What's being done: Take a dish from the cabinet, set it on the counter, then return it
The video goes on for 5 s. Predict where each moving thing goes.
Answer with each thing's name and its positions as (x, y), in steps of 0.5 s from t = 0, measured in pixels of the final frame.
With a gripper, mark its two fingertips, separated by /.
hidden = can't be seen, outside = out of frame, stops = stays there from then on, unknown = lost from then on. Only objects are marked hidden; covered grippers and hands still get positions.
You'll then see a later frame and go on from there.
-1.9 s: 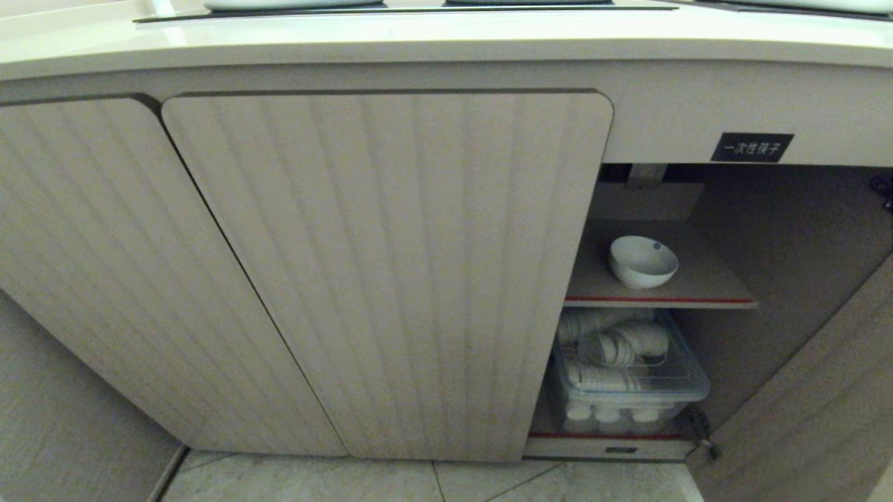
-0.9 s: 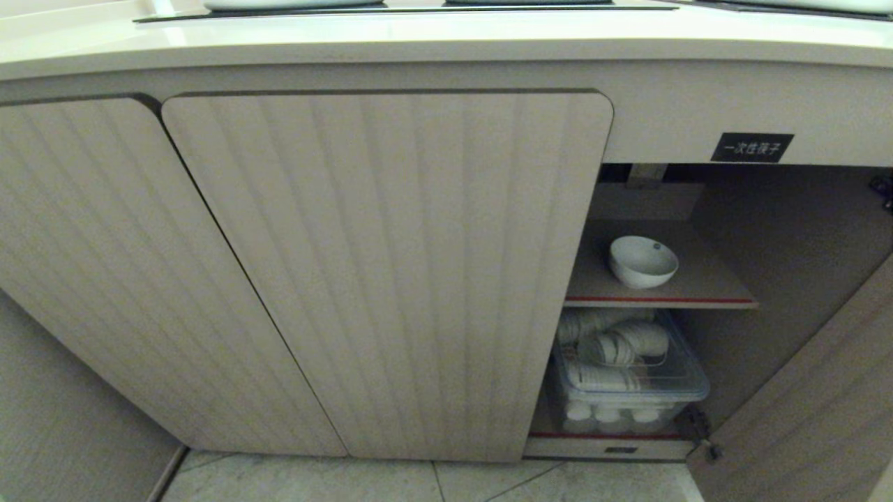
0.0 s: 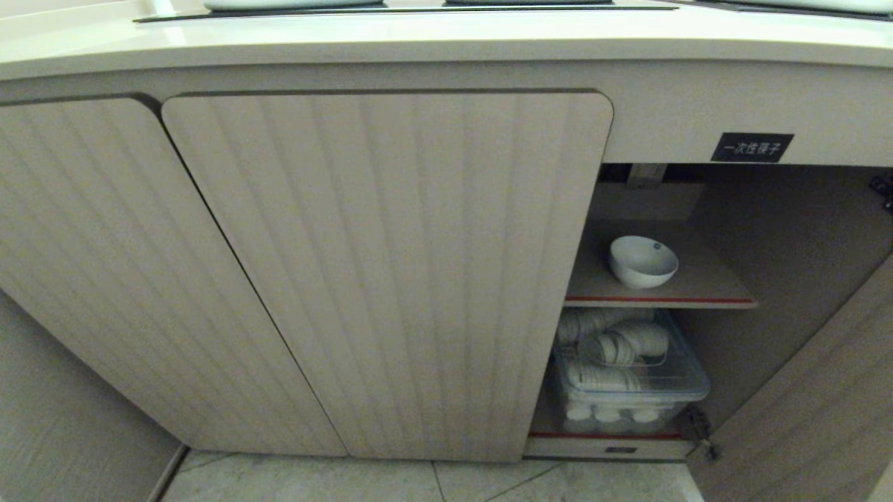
robot's right gripper: outside outside (833, 438)/(836, 437) (772, 382)/(774, 382) (726, 336)/(729, 336) (708, 308)/(710, 308) (707, 299)/(709, 299) (707, 293)/(709, 293) (707, 275)/(709, 275) (704, 274)/(706, 274) (696, 269)/(698, 270)

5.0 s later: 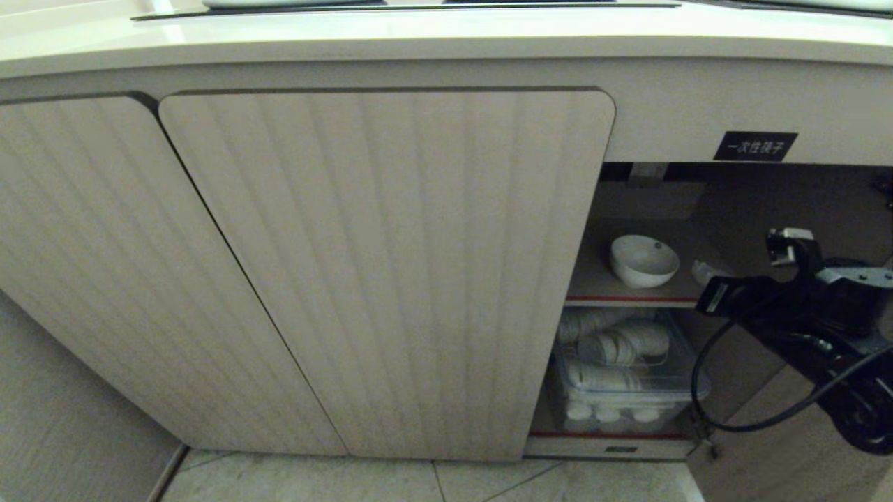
robot's right gripper: (696, 269)/(698, 270) (695, 264)/(696, 264) (699, 261)/(701, 261) (700, 259)/(702, 259) (691, 254)/(711, 258) (681, 255)/(723, 261) (676, 260)/(726, 267) (669, 257)/(723, 264) (665, 256)/(720, 262) stops

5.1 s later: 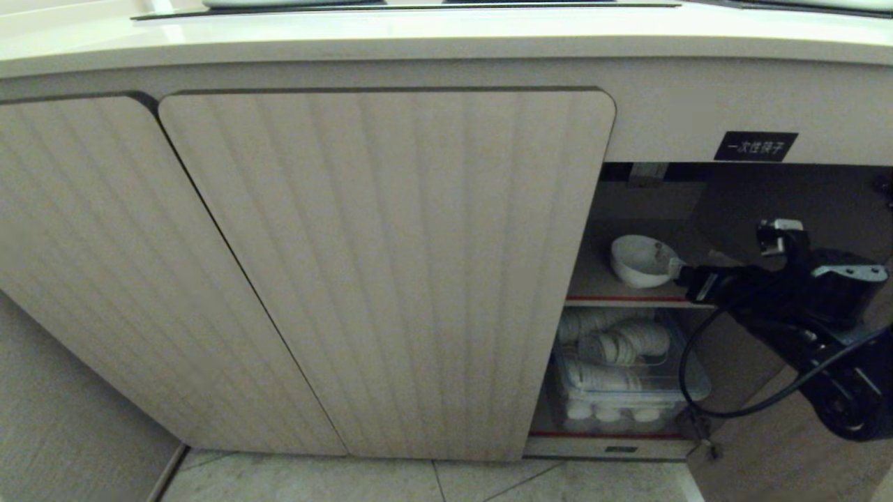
robot's right gripper: (660, 254)/(715, 259) (664, 249)/(721, 252) (665, 249)/(722, 251) (668, 248)/(726, 249) (665, 247)/(721, 249) (660, 241)/(715, 242) (653, 233)/(705, 235) (648, 236)/(700, 238) (642, 244)/(692, 245) (640, 252)/(690, 253) (646, 246)/(696, 248)

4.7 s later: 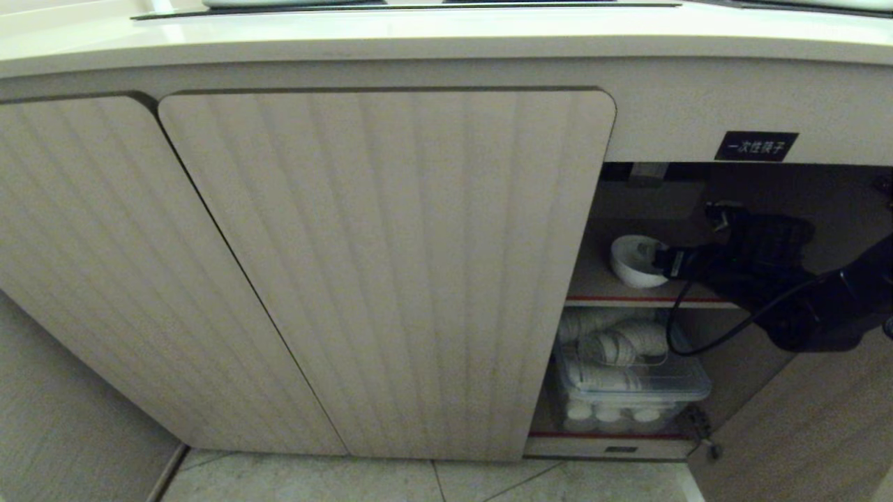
robot's right gripper: (641, 248)/(692, 250) (649, 245)/(699, 248) (647, 244)/(696, 249) (645, 242)/(694, 248) (642, 244)/(689, 253) (637, 249)/(683, 259) (638, 245)/(684, 255) (638, 249)/(685, 259) (639, 256)/(686, 266) stops

